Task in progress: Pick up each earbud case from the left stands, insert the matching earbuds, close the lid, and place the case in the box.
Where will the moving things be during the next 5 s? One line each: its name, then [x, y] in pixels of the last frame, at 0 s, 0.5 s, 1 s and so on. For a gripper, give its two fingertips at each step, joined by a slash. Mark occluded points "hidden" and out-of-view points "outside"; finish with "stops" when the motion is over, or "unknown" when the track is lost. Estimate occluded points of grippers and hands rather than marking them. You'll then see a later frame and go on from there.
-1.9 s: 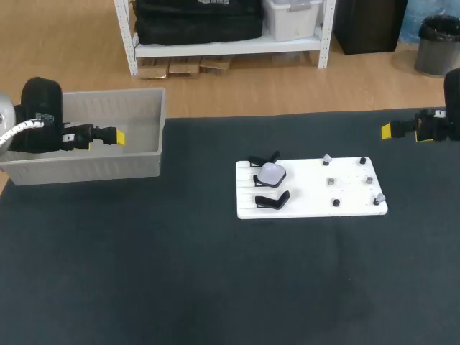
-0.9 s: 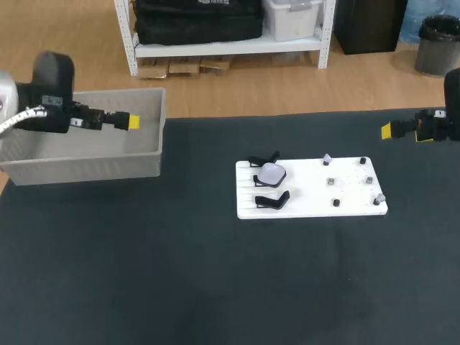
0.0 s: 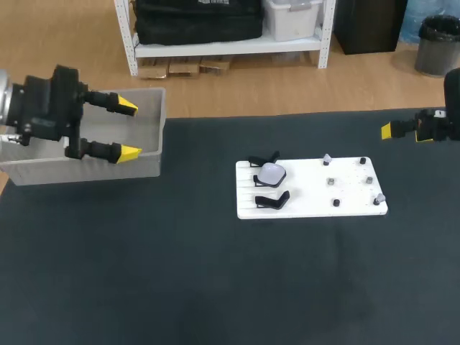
robot's left gripper: [136, 111]/[139, 150] [174, 133]/[174, 168] [209, 148]/[212, 181] [218, 153]/[222, 186] [241, 157]/[245, 187] [256, 158]/[262, 186] [266, 165]/[271, 185] [269, 169]/[273, 185] [270, 171]/[273, 185] [271, 173]/[273, 183] [271, 175]/[273, 182]

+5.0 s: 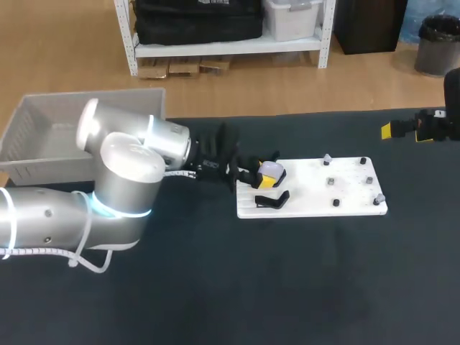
lavender earbud case: [270, 172] [267, 162] [272, 150] [281, 148] [286, 150] [281, 147] [275, 141] [276, 137] [283, 135] [287, 132] [286, 132]
robot's left gripper: [271, 175]/[273, 182] [269, 166]/[270, 173] [272, 152]/[273, 160] [286, 149]/[286, 157] [288, 155]/[288, 163] [285, 155]/[285, 163] [278, 144]/[279, 152] [280, 140]/[281, 148] [290, 142]/[292, 150] [291, 136]/[293, 143] [291, 136]/[292, 143]
robot's right gripper: [385, 136]/[417, 139] [385, 136]/[417, 139] [332, 157]/[364, 157] [301, 165]/[334, 163] [297, 159]/[329, 157] [313, 152]/[347, 148] [359, 178]/[398, 169] [367, 186]/[411, 175] [375, 202]/[418, 193] [368, 208]/[404, 196] [372, 210]/[395, 202]

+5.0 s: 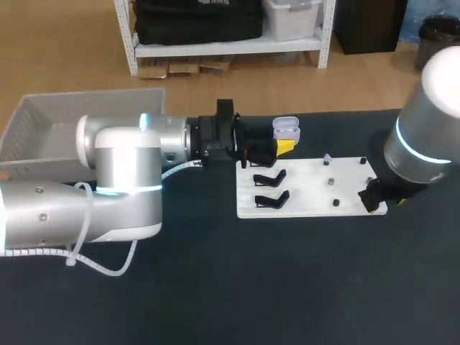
lavender earbud: hidden [380, 198] hidden hidden [390, 168] [382, 160] [349, 149] [316, 127] [306, 124] [295, 128] [285, 126]
robot's right gripper: [372, 210]/[395, 202] [374, 208]/[392, 202] [376, 205]/[388, 200] [380, 202]/[387, 200] [389, 182]/[397, 181] [382, 166]/[390, 164] [346, 154]/[355, 155] [316, 130]/[324, 132] [310, 128]/[316, 131] [297, 128]/[303, 132] [288, 127]/[294, 130]

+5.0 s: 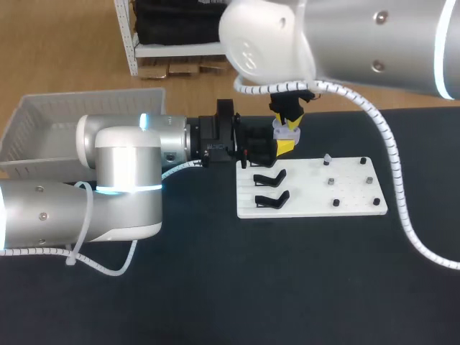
robot's right gripper: [288, 127]/[294, 130] [290, 127]/[296, 130] [292, 128]/[298, 130] [292, 133]/[297, 136] [288, 129]/[298, 134] [285, 116]/[301, 122] [290, 116]/[335, 130] [301, 117]/[347, 131] [318, 114]/[361, 132] [326, 145]/[367, 159] [309, 150]/[348, 163]

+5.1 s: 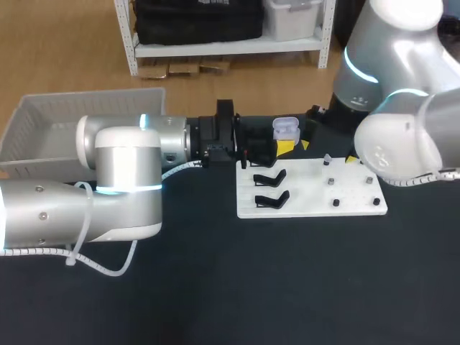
lavender earbud: [327, 158] [327, 158] [327, 158] [328, 158] [327, 158] [327, 158] [327, 158] [330, 150] [329, 128] [311, 113] [291, 120]
robot's right gripper: [309, 149]/[347, 162] [320, 154]/[337, 161] [321, 161]/[335, 168] [322, 163]/[332, 168] [321, 163]/[331, 168] [322, 163]/[334, 169] [324, 163]/[330, 167] [327, 154]/[333, 158] [332, 134]/[339, 136] [307, 115]/[315, 116] [287, 124]/[294, 123]

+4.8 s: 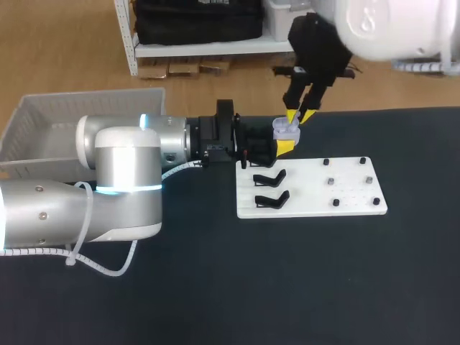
lavender earbud: [295, 119] [284, 121] [283, 124] [283, 127] [282, 129] stops
robot's right gripper: [292, 121]/[300, 121] [281, 126]/[288, 125] [279, 130]/[286, 129] [279, 129]/[287, 128] [279, 133]/[287, 132] [280, 135]/[287, 133] [279, 135]/[288, 132] [276, 134]/[289, 130] [272, 121]/[287, 118] [281, 107]/[298, 105] [284, 120]/[301, 119]

